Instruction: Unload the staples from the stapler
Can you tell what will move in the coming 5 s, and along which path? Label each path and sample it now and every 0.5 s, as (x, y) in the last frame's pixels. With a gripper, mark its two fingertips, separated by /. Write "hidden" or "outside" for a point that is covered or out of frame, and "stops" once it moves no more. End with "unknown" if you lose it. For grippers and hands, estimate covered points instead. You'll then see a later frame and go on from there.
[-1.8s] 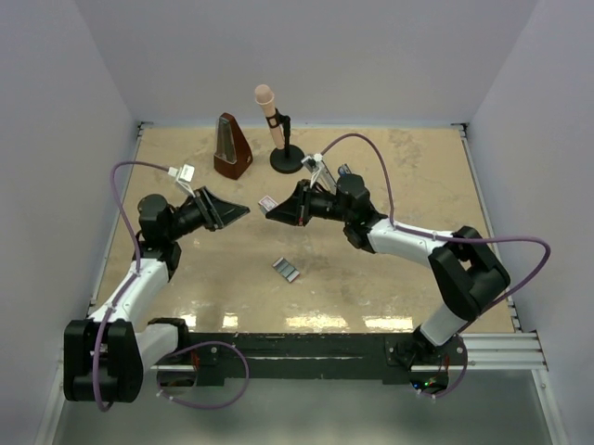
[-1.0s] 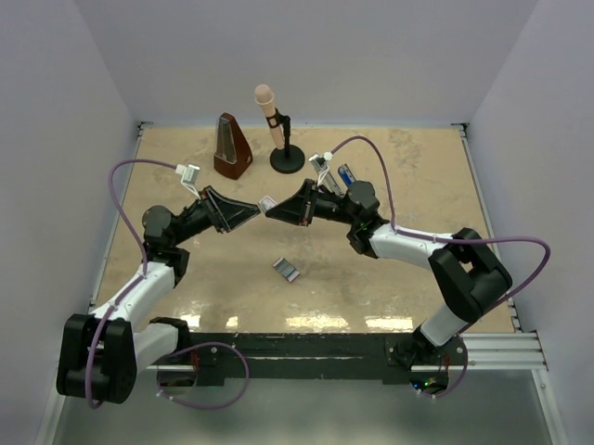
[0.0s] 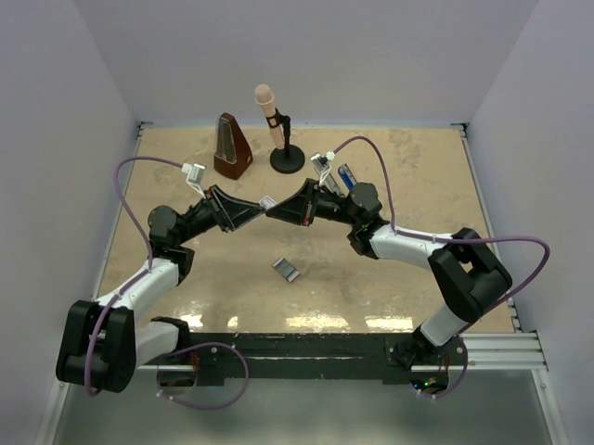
robot's left gripper: (263, 206)/(264, 208) (264, 206)/(264, 207) (264, 206)/(265, 207) (270, 214)/(273, 214) (288, 242)/(291, 244) (285, 256)/(288, 259) (287, 260)/(290, 263) stops
robot's right gripper: (267, 212)/(267, 211) (267, 213)/(267, 212) (269, 218)/(272, 214) (300, 213)/(323, 204) (329, 214)/(358, 208) (340, 209)/(371, 206) stops

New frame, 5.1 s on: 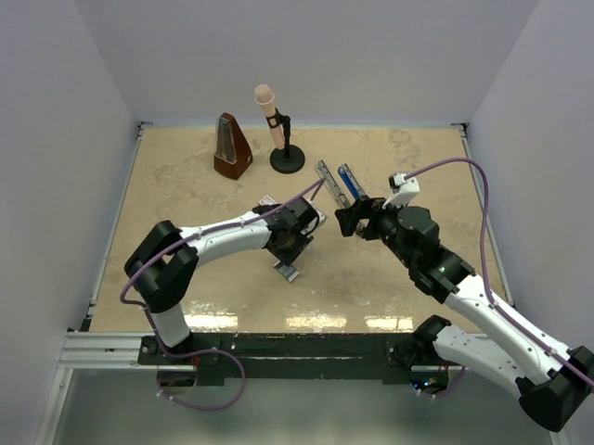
white staple box sleeve: (270, 206) hidden (270, 206) (270, 206) (270, 206) hidden hidden hidden (251, 271) stops
robot's left gripper: (282, 255)/(289, 261) (250, 219)/(260, 219) (204, 207)/(218, 201) (175, 206)/(204, 195) (168, 208)/(198, 195) (168, 208)/(198, 196) (186, 222)/(211, 207) (184, 235)/(206, 216) (197, 252)/(216, 235) (202, 259)/(220, 243) (203, 259)/(219, 244)
robot's right gripper: (337, 211)/(367, 208) (319, 224)/(346, 220) (285, 216)/(312, 207) (264, 213)/(287, 198) (264, 213)/(282, 198) (265, 213)/(275, 203) (261, 237)/(268, 228) (249, 279)/(256, 263) (250, 264)/(264, 243) (272, 273)/(287, 255) (276, 272)/(289, 256)

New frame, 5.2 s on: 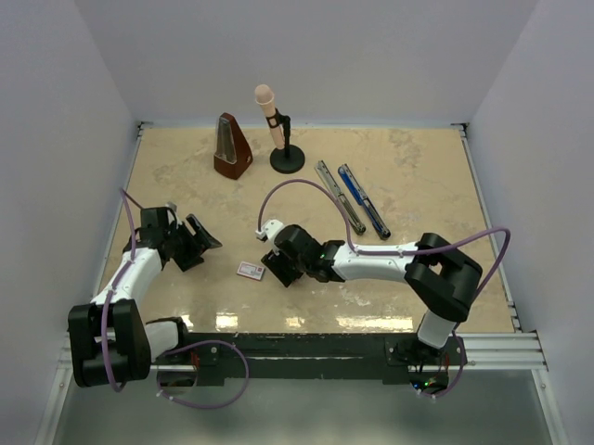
robot's left gripper: (203, 259)/(220, 244) (210, 262)/(227, 248) (217, 263)/(233, 252) (223, 264)/(235, 256) (228, 264)/(236, 258) (231, 265)/(237, 260) (234, 263)/(238, 260) (233, 264)/(239, 260) (233, 265)/(239, 262) stops
robot's right gripper: (278, 274)/(292, 258) (281, 276)/(293, 263) (280, 276)/(288, 266) (277, 279)/(284, 270) (274, 284)/(281, 275) (274, 284)/(280, 275) (271, 284)/(277, 275) stops

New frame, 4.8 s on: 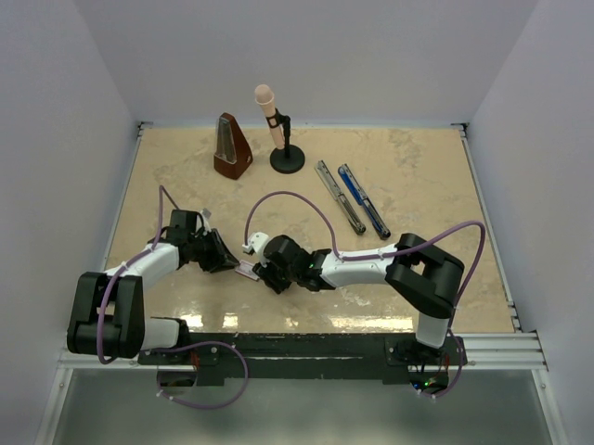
white staple box sleeve: (247, 271) (247, 271) (247, 271) (247, 271) (247, 271) (247, 270) (248, 270) (249, 269) (259, 275) stops
robot's left gripper: (234, 265)/(238, 262) (234, 268)/(238, 265) (234, 268)/(238, 266) (235, 268)/(239, 265) (236, 267)/(240, 264) (238, 266)/(242, 263) (240, 265)/(244, 263) (240, 265)/(244, 263) (246, 273)/(250, 271) stops
robot's right gripper: (267, 283)/(274, 274) (264, 284)/(270, 274) (264, 284)/(270, 275) (263, 285)/(270, 275) (263, 285)/(269, 275) (263, 285)/(268, 274) (260, 283)/(265, 273) (260, 282)/(266, 270) (270, 280)/(281, 263) (290, 267)/(301, 261) (290, 272)/(297, 269)

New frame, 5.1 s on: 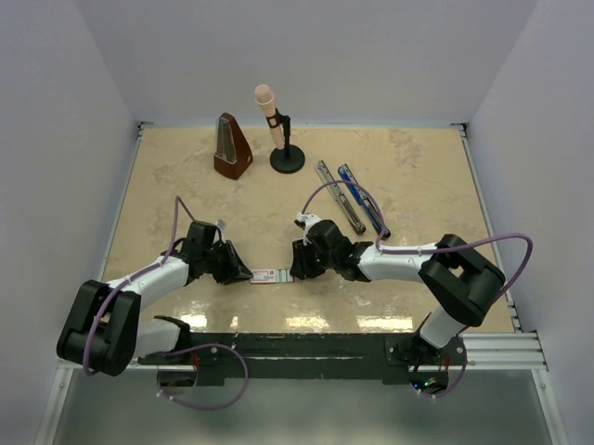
robot's left gripper: (248, 276)/(251, 274) (249, 276)/(251, 274) (251, 276)/(253, 274) (252, 277)/(254, 276) (256, 278)/(257, 277) (259, 278)/(261, 278) (260, 279)/(262, 278) (260, 279)/(262, 278) (260, 279)/(262, 278) (260, 279)/(263, 278) (253, 276)/(268, 269)
robot's right gripper: (290, 273)/(297, 270) (290, 274)/(296, 272) (289, 274)/(293, 273) (289, 275)/(292, 273) (287, 275)/(290, 274) (283, 278)/(286, 277) (284, 277)/(286, 277) (285, 277)/(286, 277) (284, 277)/(285, 277) (283, 277)/(284, 277) (278, 276)/(289, 273)

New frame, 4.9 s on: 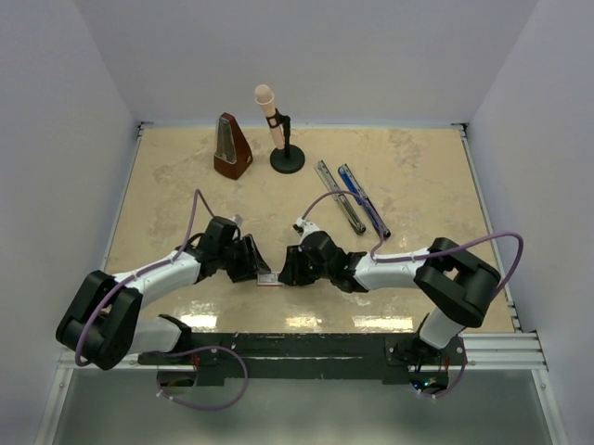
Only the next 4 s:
robot's left gripper: (257, 275)/(269, 270) (244, 273)/(271, 265) (254, 276)/(285, 275) (254, 278)/(286, 279) (254, 278)/(284, 279) (257, 277)/(281, 278) (255, 274)/(287, 274) (232, 216)/(258, 207) (219, 212)/(241, 209)
robot's right gripper: (279, 278)/(286, 277) (281, 265)/(308, 259) (318, 254)/(345, 252) (321, 254)/(349, 252) (322, 254)/(349, 253) (321, 255)/(349, 253) (320, 256)/(348, 254) (318, 251)/(347, 248) (317, 238)/(345, 236)

